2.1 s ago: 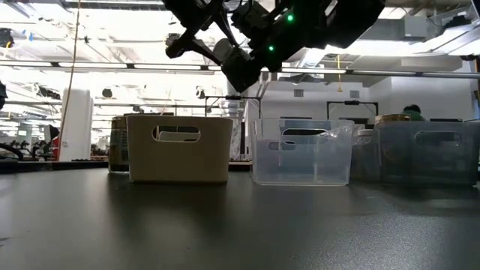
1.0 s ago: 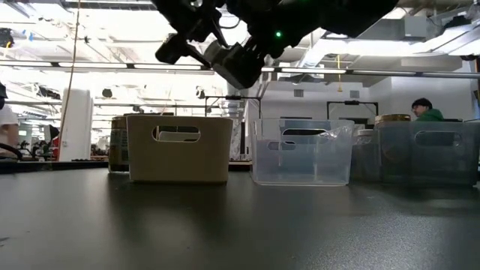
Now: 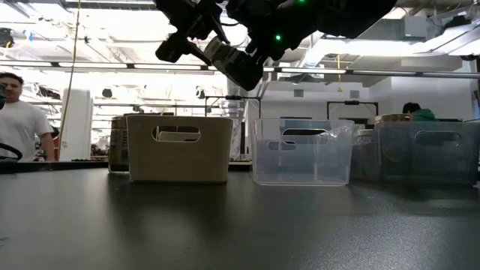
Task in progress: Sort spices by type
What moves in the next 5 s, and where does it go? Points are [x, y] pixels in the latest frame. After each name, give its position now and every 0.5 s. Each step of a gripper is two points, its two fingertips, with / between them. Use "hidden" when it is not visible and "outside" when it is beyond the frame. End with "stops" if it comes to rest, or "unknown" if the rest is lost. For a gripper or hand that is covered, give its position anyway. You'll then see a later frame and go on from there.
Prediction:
clear spice bottle with white cap: [234, 64] [233, 65] [234, 65] [234, 65] [234, 65] [235, 65] [248, 60] [245, 56] [283, 41] [278, 39] [272, 35]
robot's left gripper: [212, 62]/[226, 45] [213, 61]/[227, 44] [213, 61]/[227, 43] [214, 64]/[226, 47] [211, 70]/[225, 52] [211, 64]/[223, 44] [193, 48]/[204, 35] [190, 71]/[197, 56] [188, 60]/[186, 43] [201, 46]/[198, 26] [224, 49]/[224, 35]
robot's right gripper: [232, 73]/[251, 51] [228, 75]/[247, 53] [231, 72]/[243, 59] [231, 70]/[243, 57] [230, 70]/[243, 57] [233, 69]/[246, 56] [249, 67]/[263, 54] [238, 60]/[254, 61] [283, 36]/[286, 52] [275, 29]/[272, 48] [270, 30]/[267, 47]

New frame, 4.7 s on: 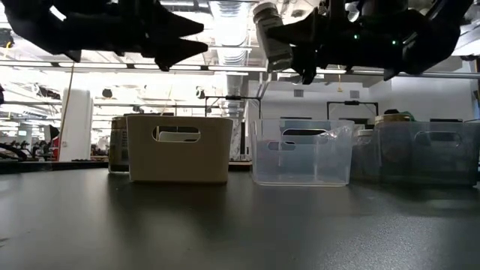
clear spice bottle with white cap: [273, 37] [271, 35] [271, 41] [271, 41] [271, 41] [271, 43] [271, 44] [271, 44] [270, 46] [269, 48] [268, 50]
robot's left gripper: [209, 48]/[205, 32] [244, 43]/[243, 26] [269, 33]/[269, 15] [273, 31]/[272, 16] [273, 31]/[272, 17] [273, 31]/[272, 18] [273, 34]/[273, 21] [272, 33]/[272, 20] [272, 34]/[272, 22] stops
robot's right gripper: [270, 32]/[268, 50] [269, 33]/[267, 48] [269, 38]/[267, 54] [269, 38]/[267, 54] [269, 39]/[266, 55] [268, 42]/[266, 57] [268, 43]/[266, 59] [268, 42]/[266, 58] [268, 43]/[266, 59] [266, 50]/[265, 64] [260, 53]/[260, 65]

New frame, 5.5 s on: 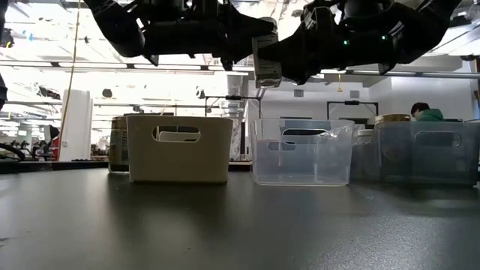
clear spice bottle with white cap: [266, 52] [262, 55] [259, 58] [251, 63] [245, 65] [246, 63] [249, 60] [254, 57] [255, 65] [269, 64] [283, 63]
robot's left gripper: [272, 40]/[272, 27] [272, 40]/[272, 27] [268, 40]/[271, 29] [250, 57]/[260, 49] [245, 53]/[256, 45] [244, 50]/[256, 41] [250, 44]/[260, 34] [250, 45]/[260, 34] [248, 54]/[261, 40] [247, 56]/[262, 42] [236, 39]/[248, 27]
robot's right gripper: [260, 55]/[260, 67] [260, 56]/[260, 71] [270, 53]/[270, 70] [282, 59]/[283, 82] [270, 78]/[275, 91] [243, 71]/[263, 73] [232, 70]/[252, 73] [238, 71]/[252, 73] [238, 73]/[252, 74] [239, 75]/[251, 76] [258, 61]/[268, 62]

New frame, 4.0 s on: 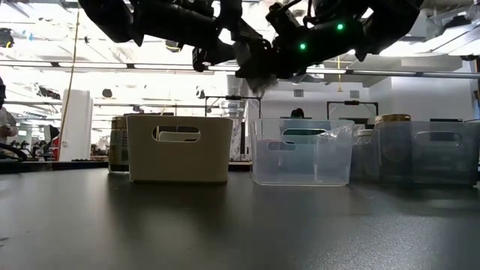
clear spice bottle with white cap: [255, 65] [269, 64] [283, 63] [298, 62] [290, 75] [279, 100] [269, 129] [269, 144] stops
robot's left gripper: [248, 54]/[261, 40] [247, 56]/[262, 42] [236, 39]/[248, 27] [224, 47]/[226, 36] [189, 48]/[188, 38] [189, 51]/[187, 39] [189, 50]/[187, 39] [189, 50]/[187, 39] [189, 50]/[187, 39] [189, 51]/[187, 39] [189, 54]/[187, 43]
robot's right gripper: [238, 73]/[252, 74] [239, 75]/[251, 76] [258, 61]/[268, 62] [295, 39]/[300, 46] [298, 45]/[300, 55] [275, 75]/[276, 84] [264, 104]/[266, 110] [264, 116]/[266, 121] [266, 120]/[267, 125] stops

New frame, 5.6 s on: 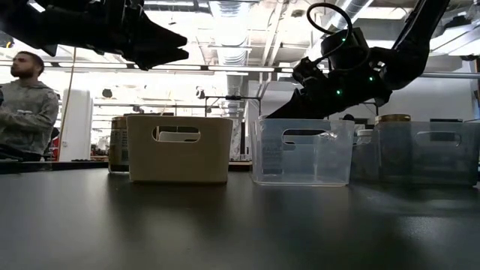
robot's left gripper: [189, 54]/[187, 43] [189, 54]/[187, 43] [189, 54]/[187, 43] [189, 54]/[187, 43] [187, 63]/[185, 52] [187, 64]/[184, 54] [185, 70]/[185, 62] [186, 71]/[189, 66] [184, 71]/[192, 65] [181, 38]/[190, 27] [170, 37]/[176, 25]
robot's right gripper: [265, 119]/[267, 125] [265, 119]/[267, 125] [265, 119]/[267, 125] [265, 119]/[268, 126] [262, 103]/[264, 109] [276, 65]/[277, 77] [303, 73]/[306, 85] [314, 67]/[320, 78] [313, 75]/[321, 83] [309, 61]/[318, 73] [334, 22]/[348, 39]

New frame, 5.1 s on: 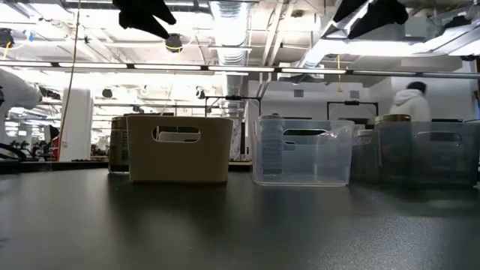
robot's left gripper: [170, 36]/[175, 25] [164, 43]/[171, 28] [160, 51]/[166, 38] [138, 40]/[129, 26] [118, 14]/outside [142, 24]/[135, 1] [204, 7]/outside [166, 29]/[162, 4] [161, 27]/[157, 1] [161, 27]/outside [164, 22]/outside
robot's right gripper: [334, 22]/[349, 39] [331, 31]/[348, 49] [355, 37]/[372, 54] [365, 45]/[374, 56] [369, 45]/[373, 55] [377, 36]/[378, 50] outside/[377, 14] outside outside outside outside

